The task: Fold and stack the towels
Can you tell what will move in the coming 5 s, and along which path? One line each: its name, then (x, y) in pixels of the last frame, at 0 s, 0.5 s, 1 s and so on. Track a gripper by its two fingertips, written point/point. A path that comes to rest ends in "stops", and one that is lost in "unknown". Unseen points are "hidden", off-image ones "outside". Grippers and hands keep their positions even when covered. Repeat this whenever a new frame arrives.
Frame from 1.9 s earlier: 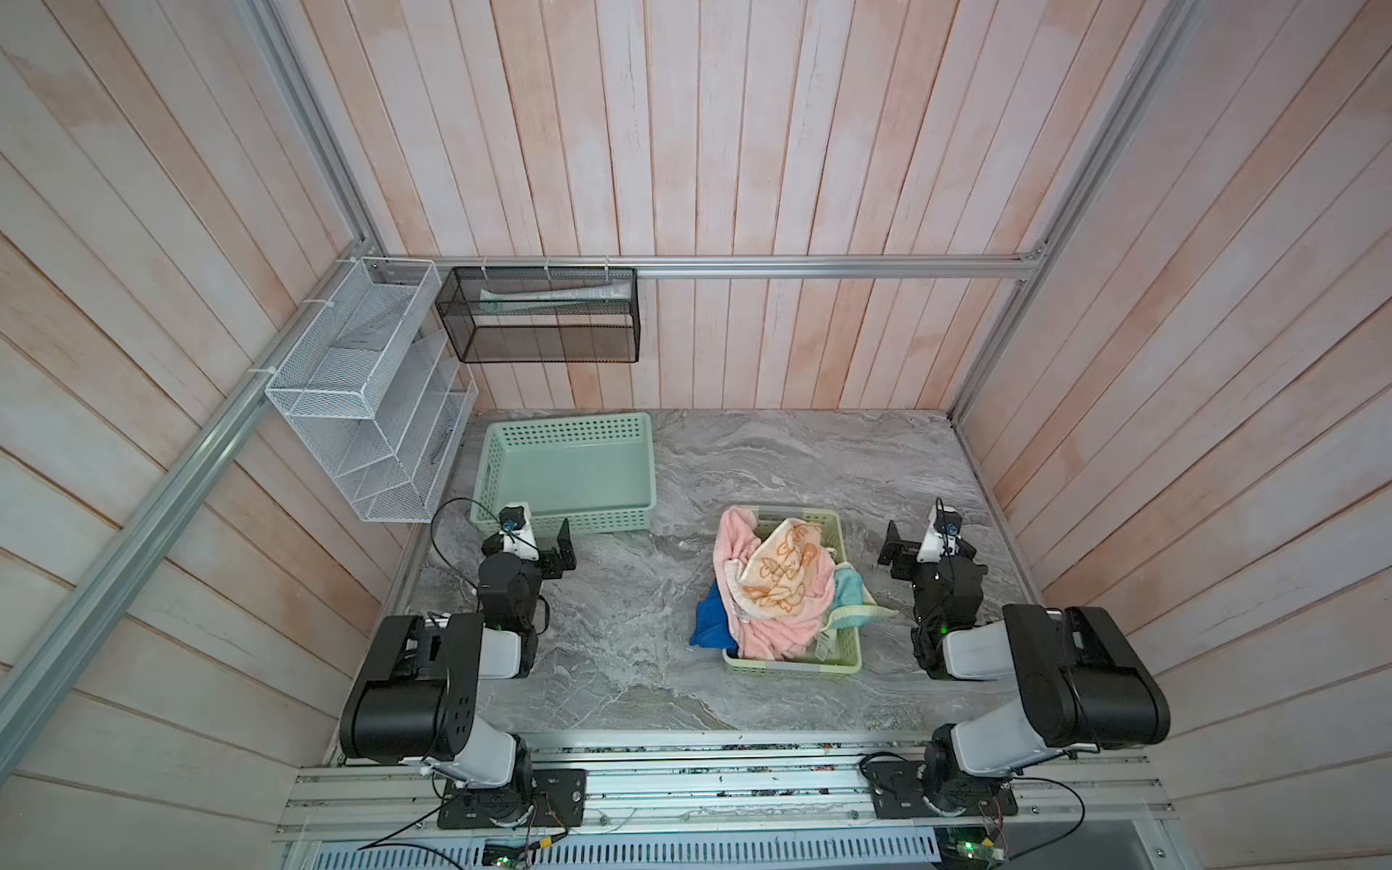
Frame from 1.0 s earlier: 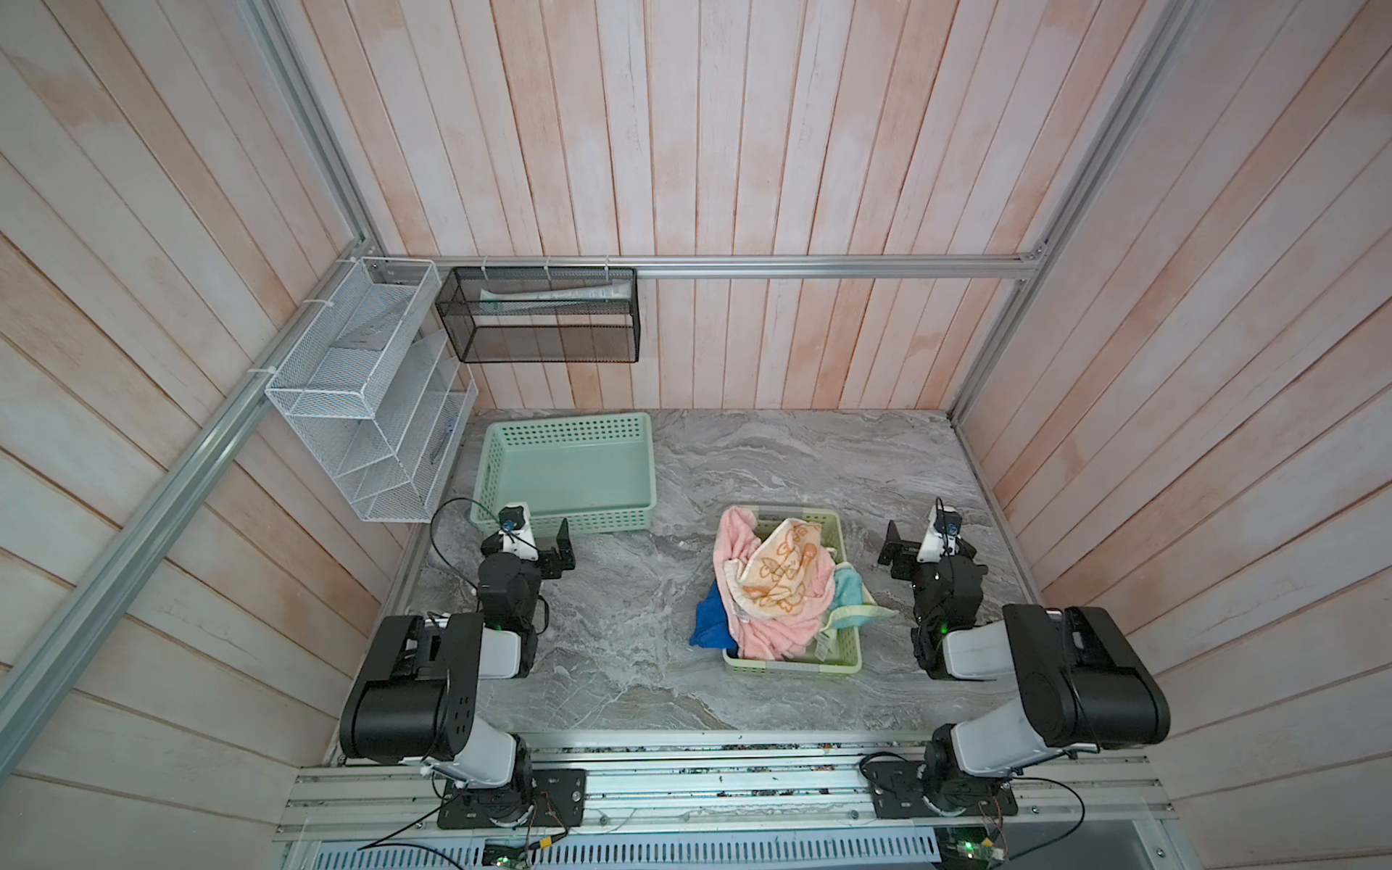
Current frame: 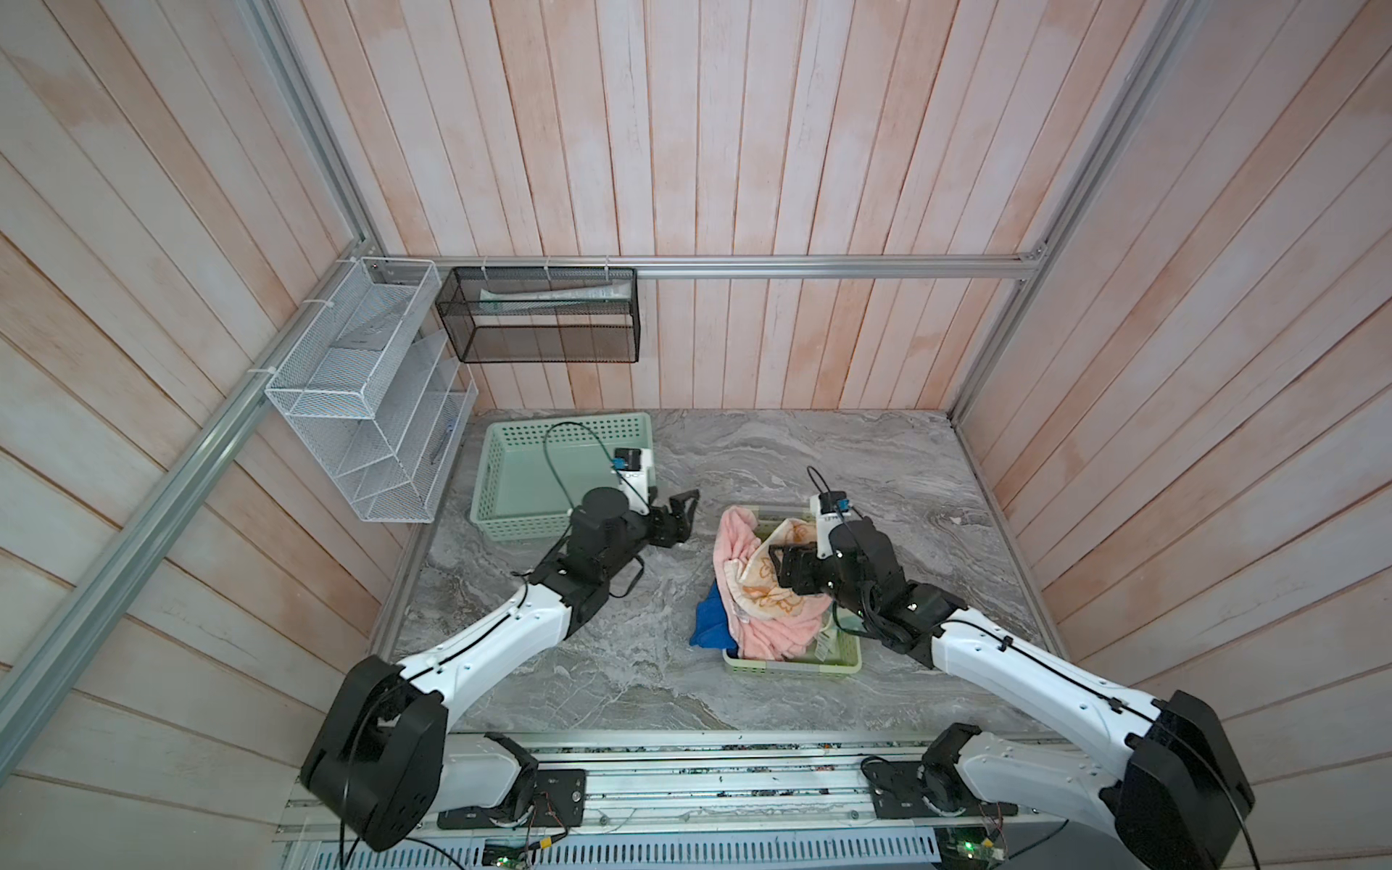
pink towel: (768, 592) (786, 539) (804, 484) (805, 481) (805, 468) (822, 439) (733, 428) (661, 592) stops
orange patterned towel: (779, 568) (795, 506) (810, 458) (811, 453) (835, 426) (887, 448) (863, 452) (868, 452) (874, 432) stops
blue towel: (718, 620) (752, 569) (767, 509) (768, 505) (770, 505) (785, 502) (785, 498) hidden (824, 478) stops
teal and yellow towel: (853, 602) (859, 549) (871, 505) (872, 502) (865, 502) (863, 502) (844, 492) (844, 492) (861, 471) stops
small yellow-green basket: (790, 592) (814, 537) (826, 488) (827, 485) (827, 485) (827, 485) (827, 485) (827, 485) (844, 468) stops
large mint green basket: (565, 474) (565, 474) (565, 474) (565, 474) (565, 474) (565, 474) (565, 474) (565, 474) (565, 474) (548, 470) (537, 468)
robot's left gripper: (652, 488)/(691, 491) (709, 523)/(746, 528) (713, 536)/(748, 538) (737, 541)/(764, 540) (745, 551)/(772, 550) (757, 525)/(783, 526) (690, 473)/(720, 473) (631, 520)/(664, 516) (668, 549)/(700, 546) (650, 502)/(681, 496) (626, 501)/(659, 493)
robot's right gripper: (775, 545)/(812, 543) (795, 513)/(809, 514) (807, 441)/(835, 438) (810, 502)/(841, 502) (838, 468)/(839, 467) (859, 369)/(860, 369) (763, 359)/(764, 358) (710, 522)/(729, 512) (773, 539)/(792, 534) (748, 551)/(767, 540) (679, 681)/(698, 655)

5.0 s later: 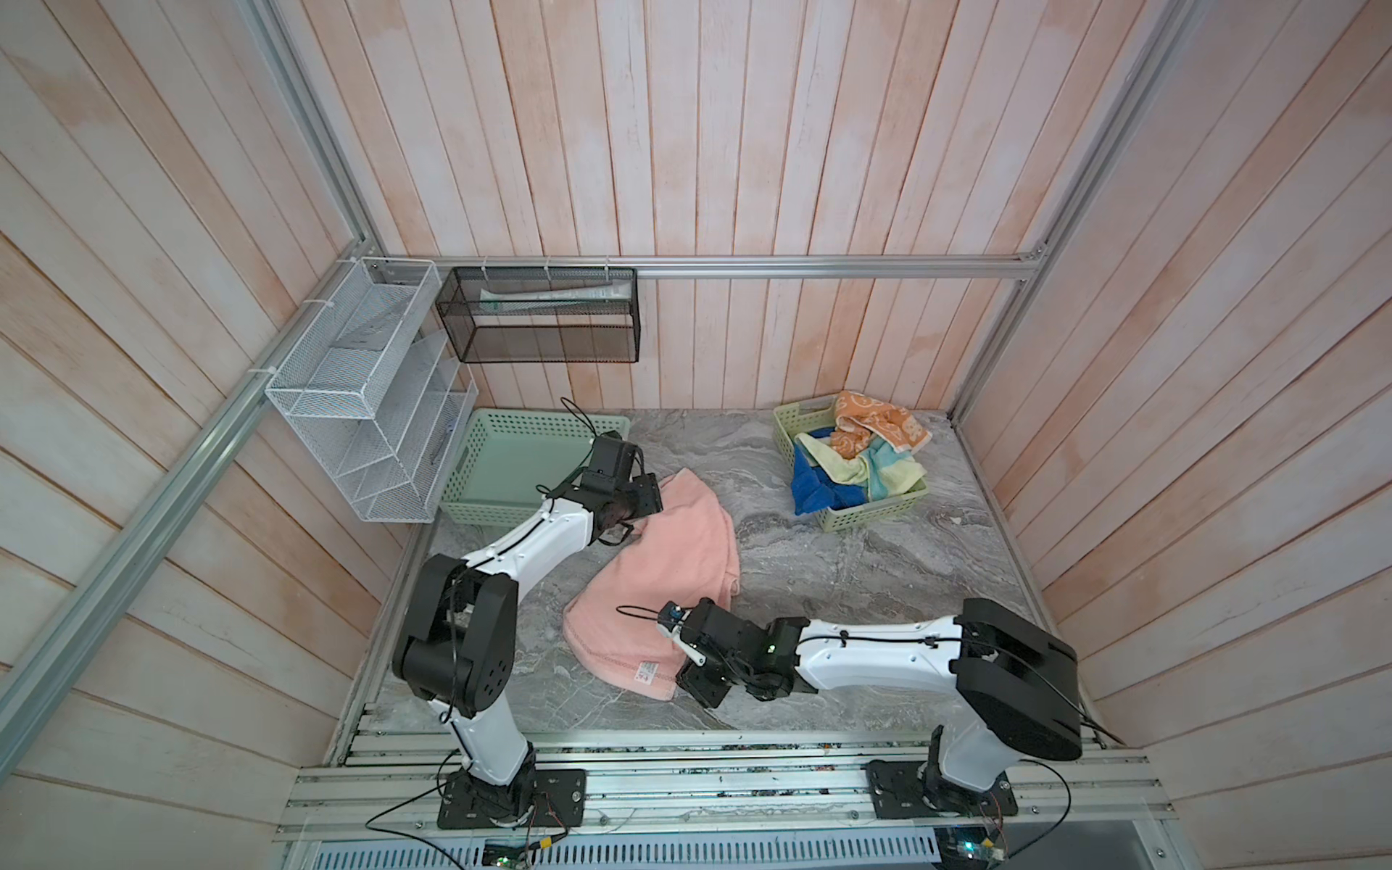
pink towel: (661, 592) (661, 592) (663, 588) (666, 553) (671, 496) (670, 455) (682, 503) (688, 535) (687, 540) (687, 530) (698, 541)
robot's left gripper: (626, 501)/(659, 493) (585, 531)/(619, 519) (538, 616)/(573, 589) (601, 646)/(616, 635) (617, 483)/(618, 483) (637, 295)/(638, 295) (683, 319)/(684, 319) (665, 395)/(689, 391) (682, 442)/(709, 448) (746, 615)/(767, 655) (767, 603)/(768, 604)
robot's right gripper: (679, 680)/(698, 655) (664, 687)/(680, 658) (655, 699)/(665, 679) (678, 629)/(679, 628) (722, 507)/(723, 506) (810, 325)/(813, 324) (802, 326)/(804, 325) (765, 387)/(783, 381) (777, 443)/(797, 436) (797, 563)/(816, 560) (804, 583)/(823, 581)

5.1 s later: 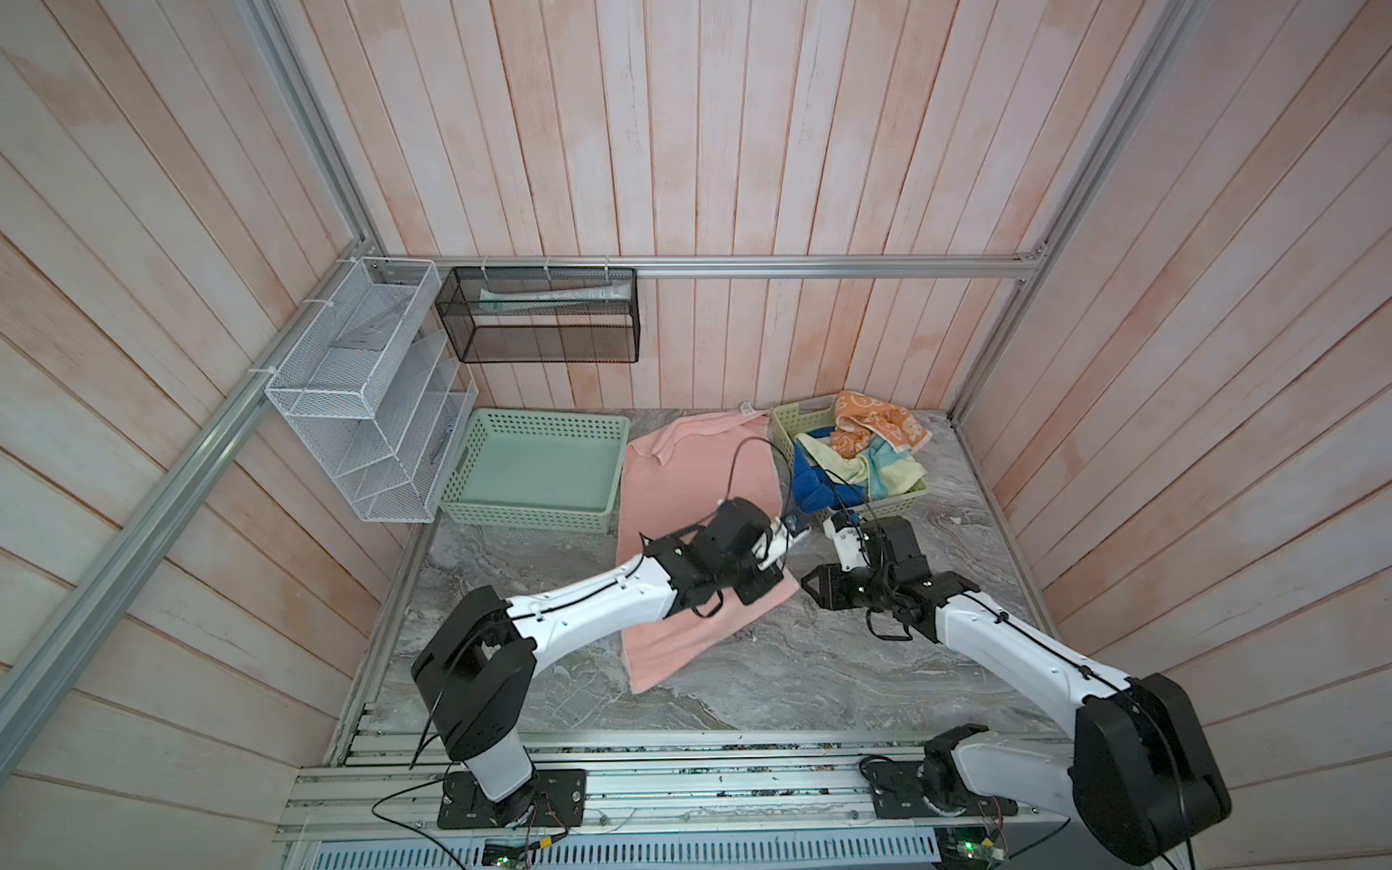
pink towel: (700, 544) (713, 529) (712, 543) (711, 558) (709, 572) (709, 594) (710, 605) stops
robot's left gripper: (773, 565)/(773, 565) (695, 516)/(732, 533) (712, 632)/(729, 637) (694, 657)/(721, 663) (664, 691)/(699, 691) (638, 707)/(671, 706) (643, 702)/(681, 700) (645, 664)/(683, 659) (649, 514)/(673, 501) (659, 496)/(677, 483) (671, 478)/(673, 477)
robot's right gripper: (803, 582)/(822, 581) (793, 580)/(812, 578) (766, 537)/(777, 535) (766, 584)/(772, 583) (769, 691)/(777, 689) (759, 665)/(769, 664) (779, 700)/(788, 699) (775, 642)/(786, 642) (748, 564)/(757, 562) stops

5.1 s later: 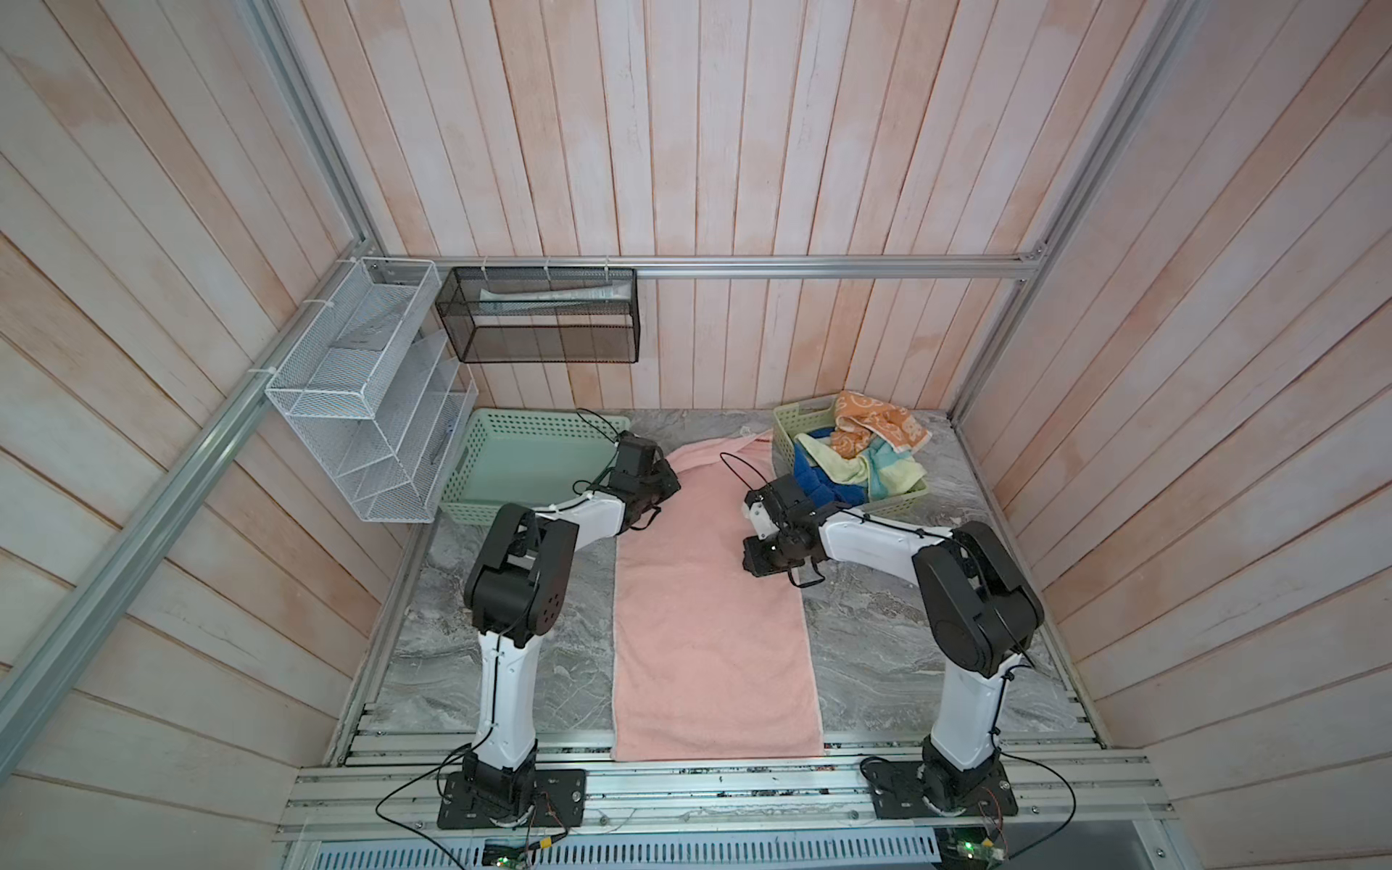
pink towel: (711, 607) (711, 624) (713, 627) (715, 630) (716, 631) (714, 615) (713, 589) (714, 557) (717, 546) (719, 575) (718, 588)
robot's left gripper: (671, 478)/(672, 477) (670, 502)/(671, 502) (664, 594)/(664, 594) (665, 595)/(665, 595) (664, 598)/(665, 597) (666, 552)/(667, 552) (656, 449)/(656, 449) (642, 399)/(642, 399) (640, 429)/(640, 428) (651, 529)/(651, 529) (652, 620)/(652, 620)
robot's right gripper: (743, 565)/(752, 564) (753, 565)/(762, 563) (753, 511)/(767, 510) (717, 469)/(733, 469) (713, 482)/(726, 483) (729, 463)/(729, 463) (772, 383)/(773, 383) (773, 355)/(774, 356) (772, 393)/(773, 393) (791, 476)/(792, 476) (790, 574)/(790, 574)

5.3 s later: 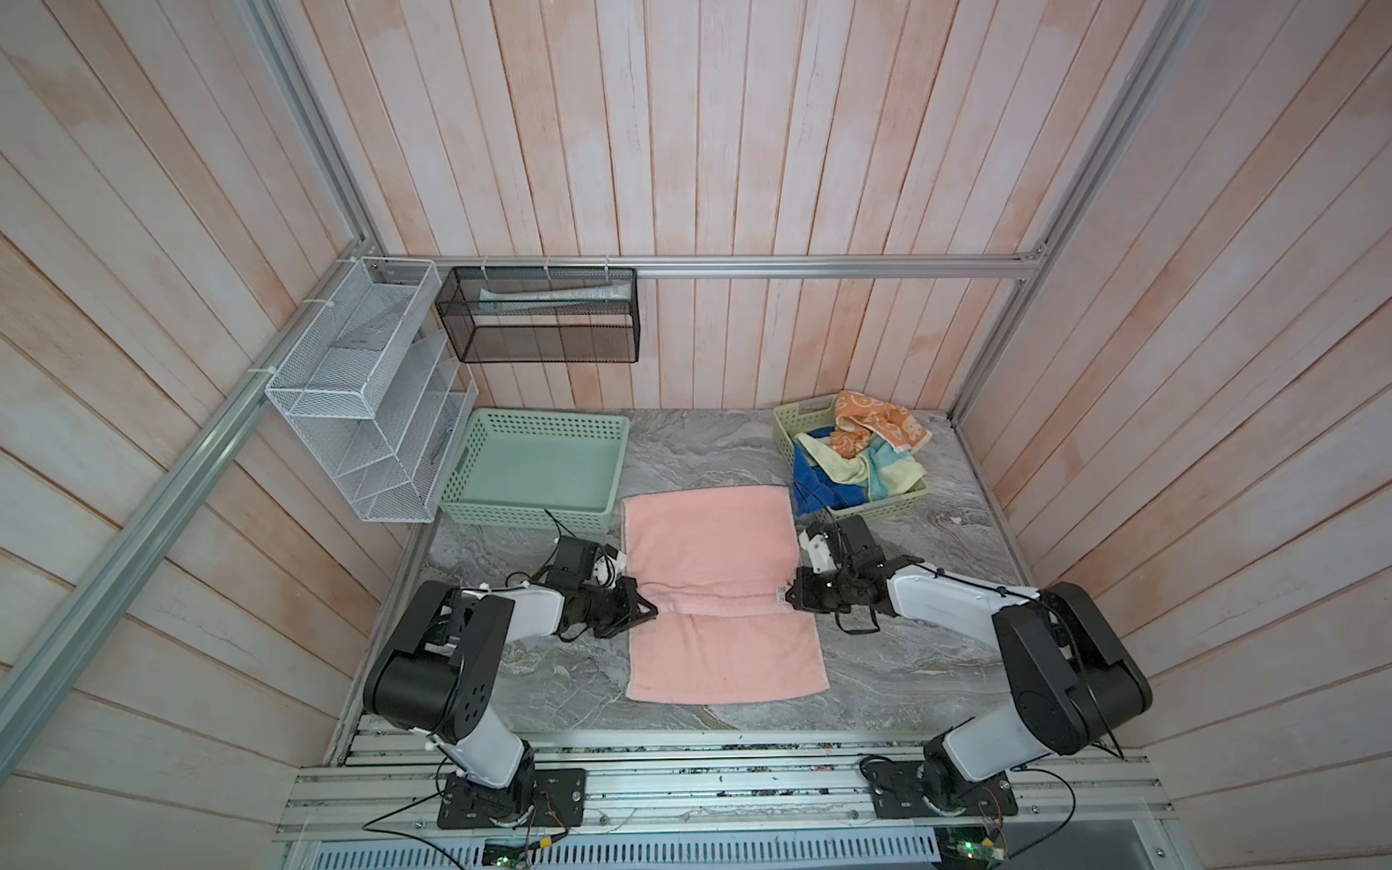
robot's left gripper: (656, 613)/(656, 613) (656, 584)/(656, 583) (651, 614)/(651, 614) (640, 679)/(641, 678) (646, 644)/(647, 643) (651, 634)/(651, 634) (631, 677)/(646, 666) (636, 641)/(650, 634) (638, 675)/(656, 667) (641, 620)/(666, 611) (639, 538)/(665, 532)
robot's right gripper: (787, 597)/(788, 597) (799, 573)/(799, 573) (801, 599)/(802, 599) (816, 664)/(816, 665) (807, 621)/(808, 622) (823, 605)/(824, 606) (811, 656)/(824, 660) (797, 630)/(812, 633) (776, 655)/(789, 655) (791, 613)/(808, 616) (801, 537)/(819, 539)

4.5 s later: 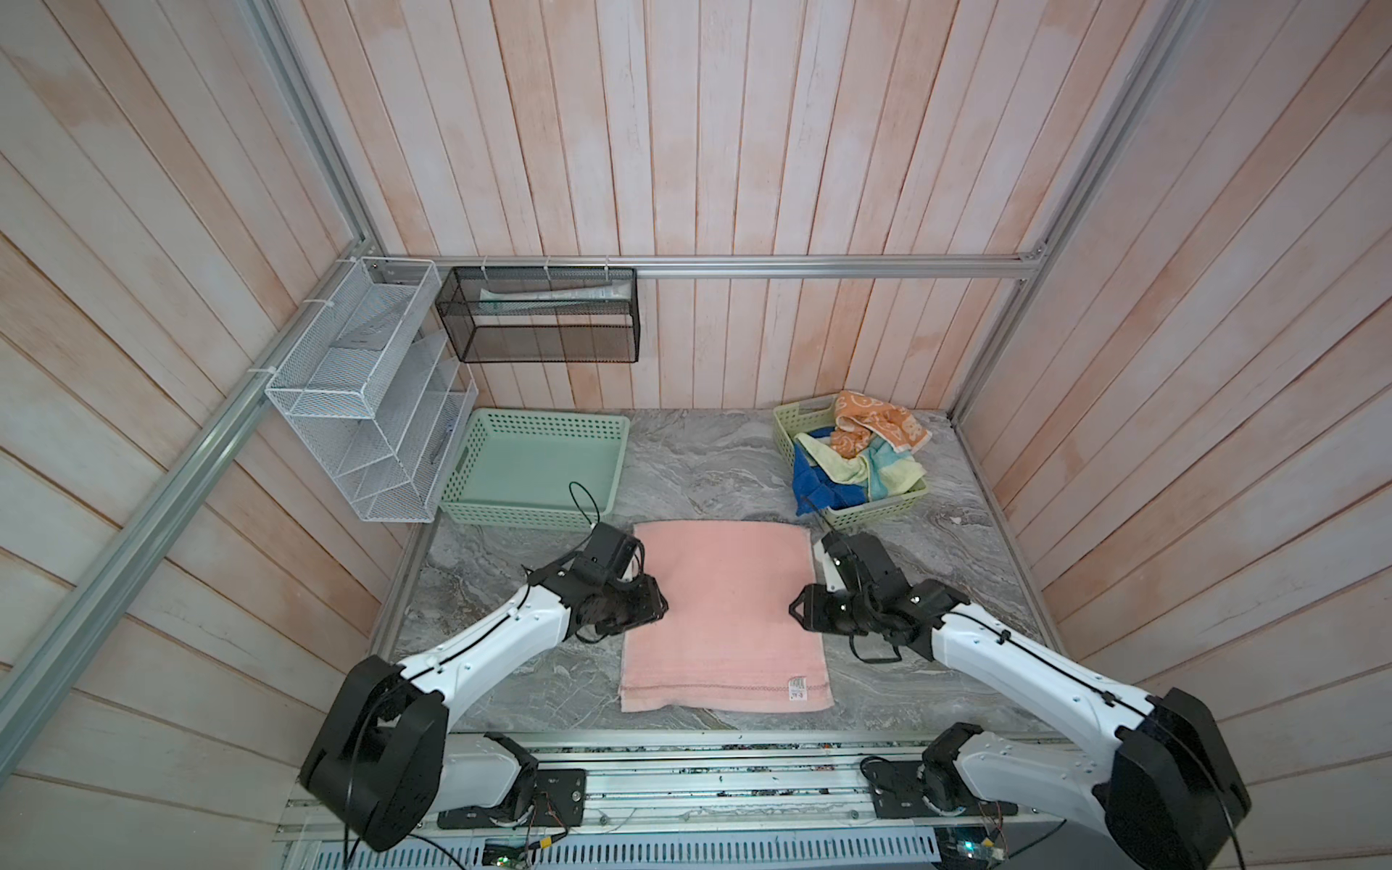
robot's left gripper: (641, 620)/(666, 612) (639, 538)/(665, 532) (632, 533)/(659, 527) (657, 526)/(660, 526) (661, 521)/(662, 521) (660, 517)/(661, 517) (650, 494)/(651, 494) (642, 553)/(643, 553) (641, 557)/(642, 556) (619, 618)/(638, 608) (628, 627)/(640, 618)
robot's right gripper: (791, 613)/(808, 616) (801, 537)/(819, 539) (813, 529)/(833, 531) (796, 524)/(814, 527) (792, 523)/(806, 526) (800, 519)/(800, 519) (804, 492)/(805, 492) (802, 554)/(802, 554) (808, 553)/(808, 553) (810, 607)/(828, 612) (807, 619)/(826, 623)

